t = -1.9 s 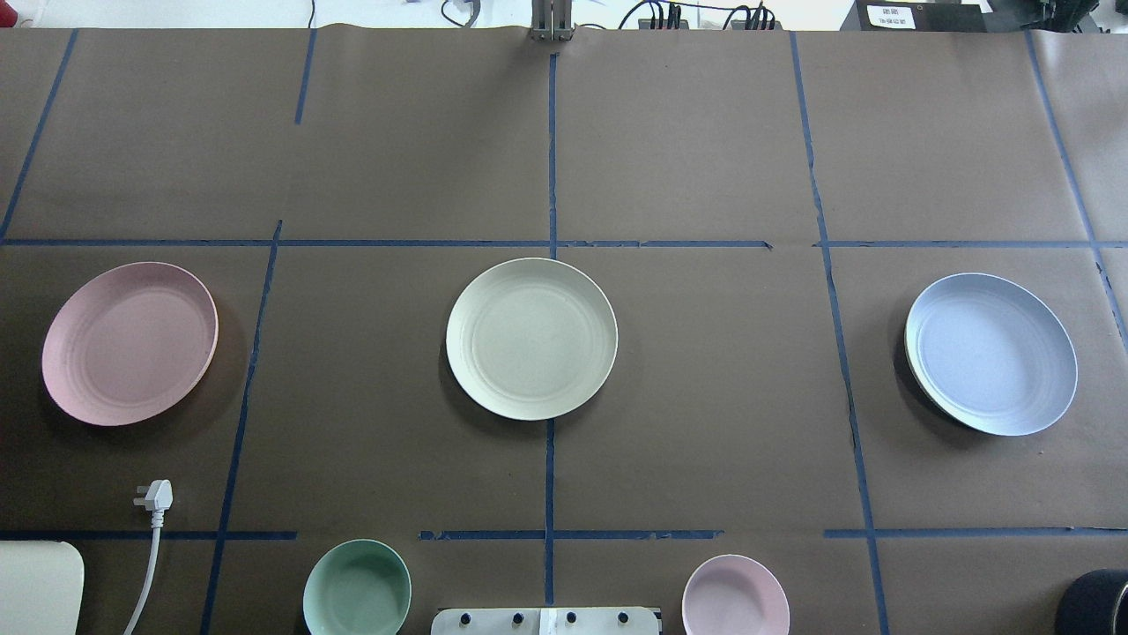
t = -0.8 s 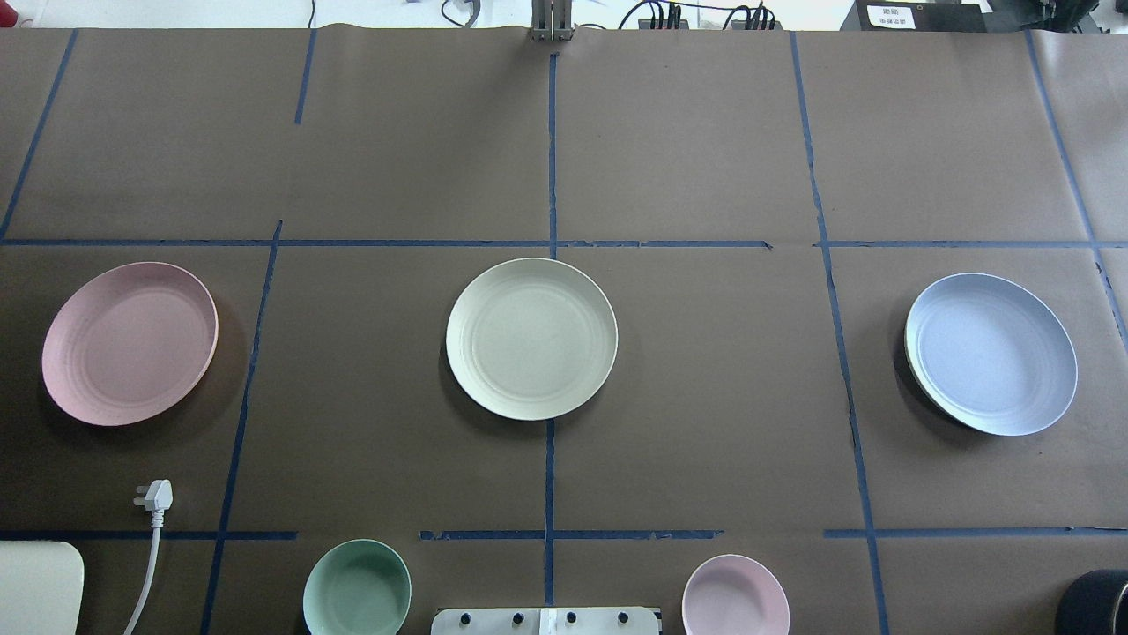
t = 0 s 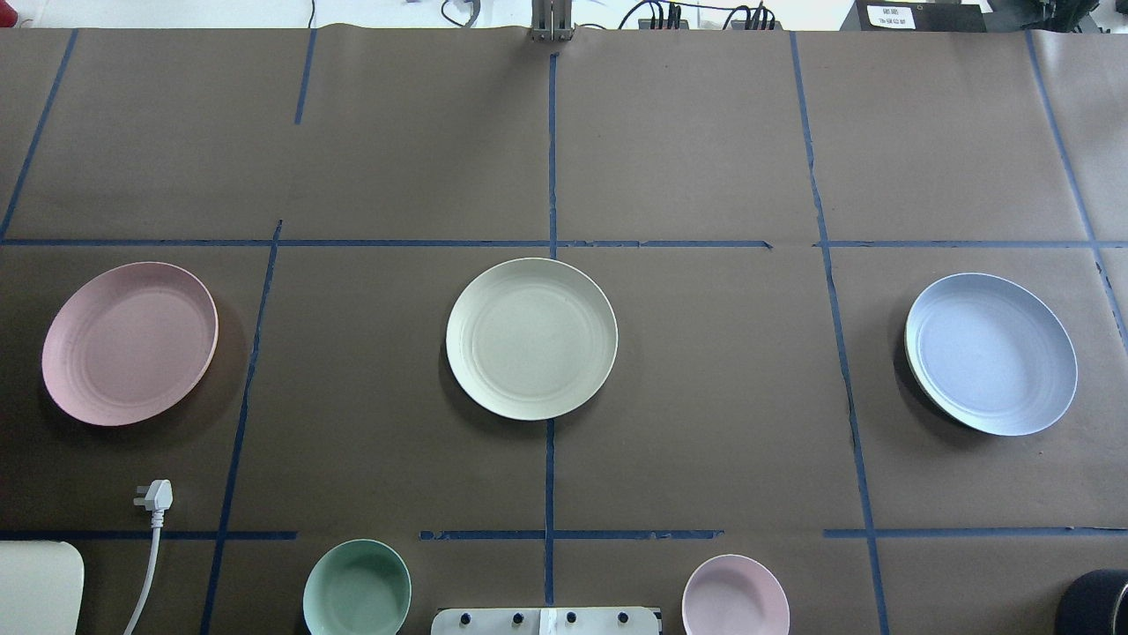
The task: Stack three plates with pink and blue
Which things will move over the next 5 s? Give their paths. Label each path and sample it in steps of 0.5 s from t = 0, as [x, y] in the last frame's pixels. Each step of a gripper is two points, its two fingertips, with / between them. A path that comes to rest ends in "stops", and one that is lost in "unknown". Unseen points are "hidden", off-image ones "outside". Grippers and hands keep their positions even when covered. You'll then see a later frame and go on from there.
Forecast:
pink plate: [130, 342] [130, 342] [130, 342] [130, 342] [130, 342] [130, 342] [138, 345] [128, 321] [184, 247] [365, 231] [506, 290]
robot's left gripper: outside outside outside/[11, 318] outside/[51, 330] [23, 353]/[81, 345] [37, 355]/[80, 349] [63, 355]/[65, 355] [43, 343]/[45, 342] [97, 271]/[100, 270] [277, 256]/[279, 254] [420, 318]/[422, 317]

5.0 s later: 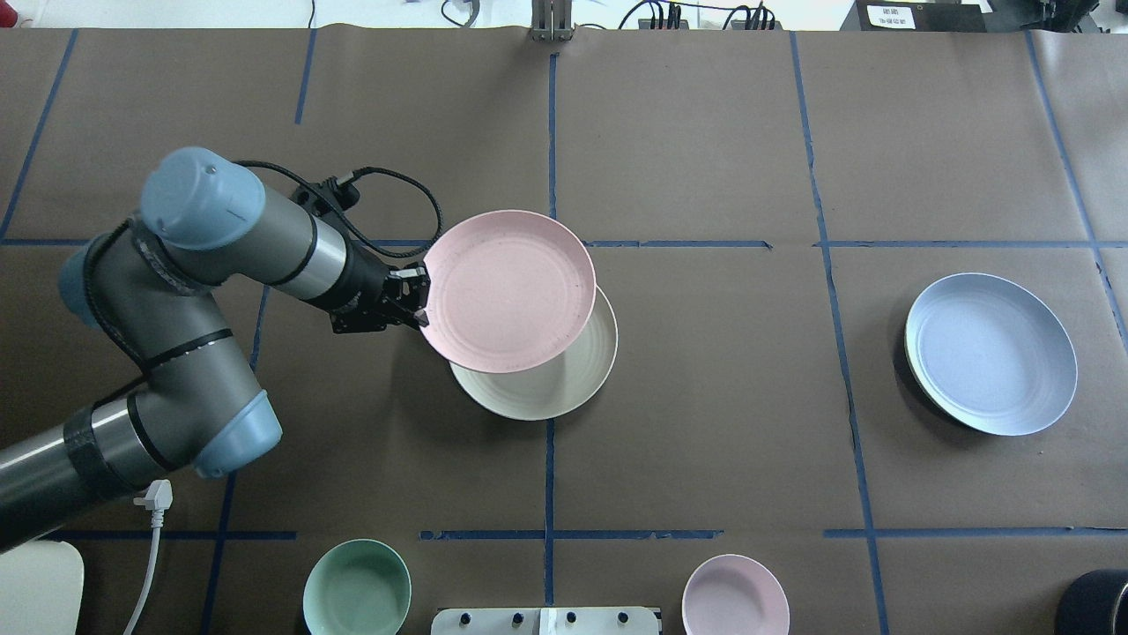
pink plate: [508, 291] [533, 332] stops
blue plate: [990, 353] [990, 353] [990, 353] [990, 353] [990, 353] [990, 353] [990, 353] [984, 347] [977, 339] [971, 330] [921, 257]
robot's left gripper: [420, 319]/[423, 318] [451, 362]/[454, 361] [438, 371]/[465, 359] [399, 360]/[461, 330] [356, 350]/[425, 321] [270, 341]/[342, 318] [182, 327]/[261, 312] [87, 305]/[169, 299] outside/[61, 290] outside outside
robot's right gripper: outside outside outside outside outside [1063, 313]/[1124, 320] [1045, 341]/[1103, 346] [1046, 344]/[1077, 346] [1056, 344]/[1059, 344] [1051, 332]/[1053, 332] [994, 269]/[996, 270]

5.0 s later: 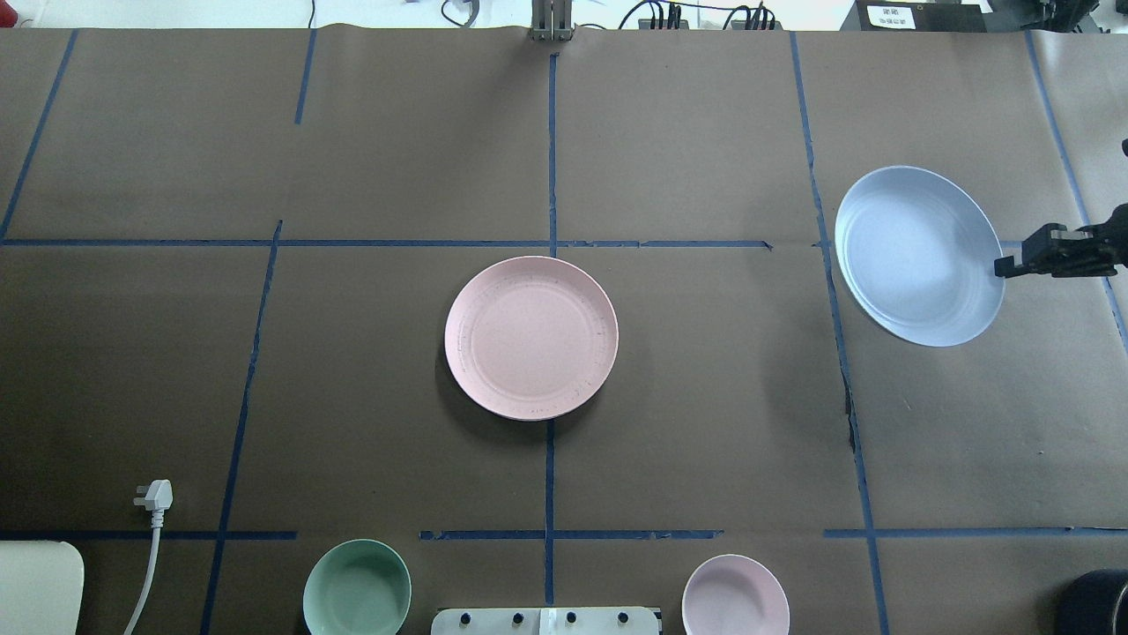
blue plate: [920, 256] [765, 218] [621, 256] [561, 302] [545, 317] [536, 322] [533, 333] stops
robot's right gripper: [993, 268]/[995, 269] [845, 237]/[846, 238] [715, 277]/[717, 278] [654, 320]/[656, 321] [632, 336]/[634, 336] [628, 334]/[631, 335] [610, 331]/[637, 338] [598, 318]/[662, 335] [688, 264]/[755, 277] [867, 234]/[938, 230] [1036, 226]/[1104, 215]

